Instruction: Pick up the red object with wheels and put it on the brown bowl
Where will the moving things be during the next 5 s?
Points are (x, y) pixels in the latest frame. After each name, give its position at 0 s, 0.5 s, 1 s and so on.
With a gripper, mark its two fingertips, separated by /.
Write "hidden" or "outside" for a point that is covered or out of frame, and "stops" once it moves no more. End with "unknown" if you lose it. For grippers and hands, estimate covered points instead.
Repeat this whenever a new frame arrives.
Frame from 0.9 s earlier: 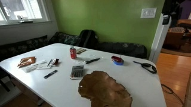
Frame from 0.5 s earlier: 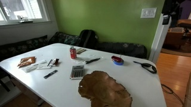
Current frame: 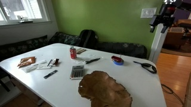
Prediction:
gripper: (162, 33)/(152, 33) (165, 48)/(154, 50) (152, 52)/(143, 54) (136, 56)/(130, 61) (134, 56)/(128, 61) (126, 54)/(122, 58) (123, 55)/(120, 59) (116, 59)/(113, 62) (115, 57)/(112, 61) (115, 59)/(113, 61) (113, 60)/(112, 60)

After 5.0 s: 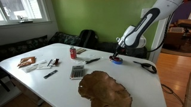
red toy wagon: (114, 59) (112, 57) (107, 58) (105, 59) (102, 63) (101, 70) (101, 74) (100, 77) (101, 83) (101, 89) (98, 88)
blue tape roll: (118, 61) (115, 61) (114, 62) stops
gripper: (113, 60)/(112, 60) (110, 58)/(110, 58) (105, 59)/(105, 59) (103, 59)/(103, 59) (98, 62)/(98, 62) (100, 71)/(100, 71) (99, 75)/(99, 76) (99, 78)/(99, 78) (99, 80)/(99, 80) (102, 92)/(103, 93) (98, 90)/(98, 90)

